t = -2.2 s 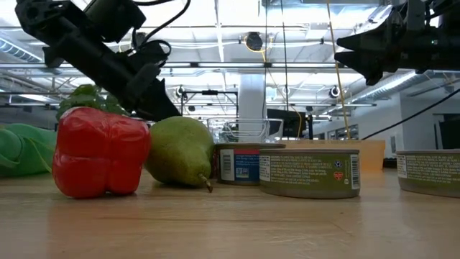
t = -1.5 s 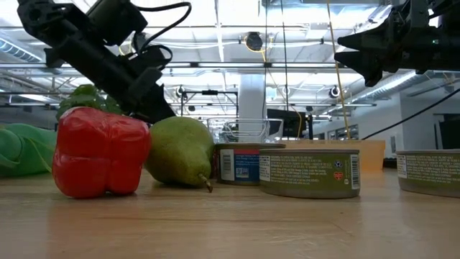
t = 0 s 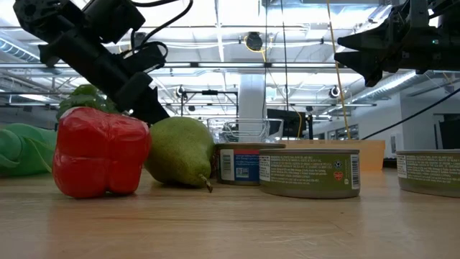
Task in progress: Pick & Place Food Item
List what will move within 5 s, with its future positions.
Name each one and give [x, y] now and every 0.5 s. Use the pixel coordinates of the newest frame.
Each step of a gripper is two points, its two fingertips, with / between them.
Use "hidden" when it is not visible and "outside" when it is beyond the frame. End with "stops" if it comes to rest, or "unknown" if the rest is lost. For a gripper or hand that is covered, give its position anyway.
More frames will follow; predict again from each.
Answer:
robot's left gripper: [175, 127]/[178, 127] [175, 127]/[178, 127] [175, 129]/[176, 129] [181, 124]/[182, 123] [177, 127]/[181, 125] [182, 121]/[185, 119] [179, 124]/[183, 123] [178, 132]/[181, 131] [182, 138]/[185, 137] [184, 137]/[184, 137] [188, 107]/[188, 107]

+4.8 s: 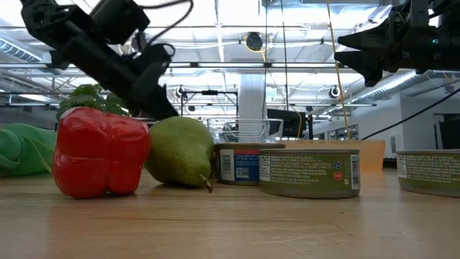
green apple: hidden hidden [175, 94] [167, 114] hidden hidden hidden hidden hidden hidden hidden
robot's left gripper: [187, 121]/[187, 121] [187, 88]/[187, 88] [168, 67]/[168, 67] [169, 96]/[169, 96] [175, 119]/[175, 119] [175, 129]/[175, 129] [174, 129]/[175, 129] [173, 129]/[176, 129] [171, 123]/[180, 122] [175, 76]/[182, 69] [168, 26]/[169, 13]

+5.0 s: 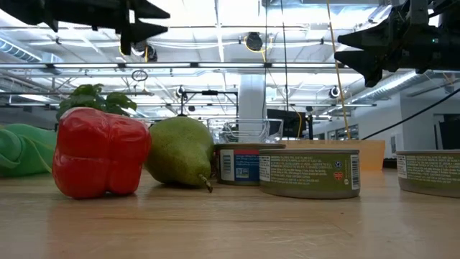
robot's left gripper: [168, 26]/[169, 13] [158, 17]/[154, 1] [169, 32]/[162, 14] [138, 5]/outside [134, 35]/[128, 23] [118, 34]/[113, 22] [106, 36]/[101, 25] [110, 51]/[106, 40] [114, 62]/[110, 52] [116, 61]/[110, 49] [116, 66]/[110, 55]

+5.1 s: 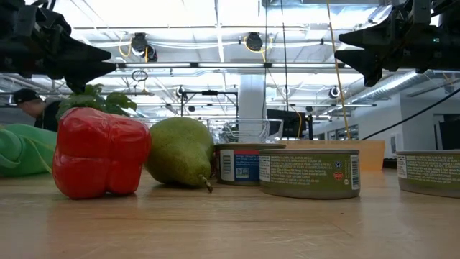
robot's left gripper: [116, 67]/[109, 55] [116, 67]/[109, 56] [116, 65]/[110, 55] [109, 58]/[96, 46] [102, 51]/[85, 37] [104, 50]/[88, 33] [106, 52]/[92, 35] [118, 73]/[113, 55] [124, 92]/[117, 54] [134, 104]/[127, 68] [114, 155]/[114, 121]
robot's right gripper: [341, 53]/[336, 65] [343, 64]/[337, 73] [342, 73]/[336, 78] stops

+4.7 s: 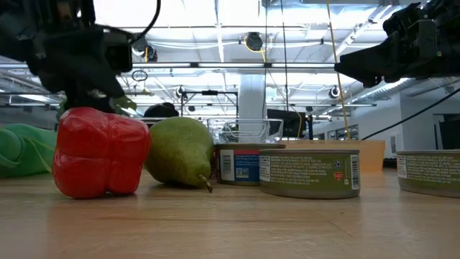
robot's left gripper: [126, 128]/[122, 92] [114, 154]/[114, 120] [103, 156]/[99, 120] [103, 155]/[95, 124] [105, 150]/[99, 130] [108, 146]/[100, 127] stops

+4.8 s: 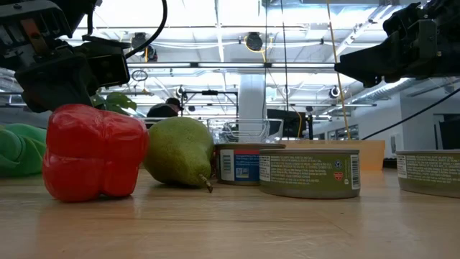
red bell pepper: [94, 153] [89, 153] [84, 153] [80, 153] [80, 153] [80, 153] [79, 153] [73, 153] [67, 153] [66, 152] [75, 148]
robot's left gripper: [107, 146]/[98, 126] [109, 139]/[107, 135] [119, 133]/[119, 133] [137, 101]/[137, 101] outside [147, 11]/outside [112, 106]/[188, 71] [17, 114]/[135, 98] [26, 178]/[126, 177] [5, 186]/[94, 193] [45, 180]/[100, 187]

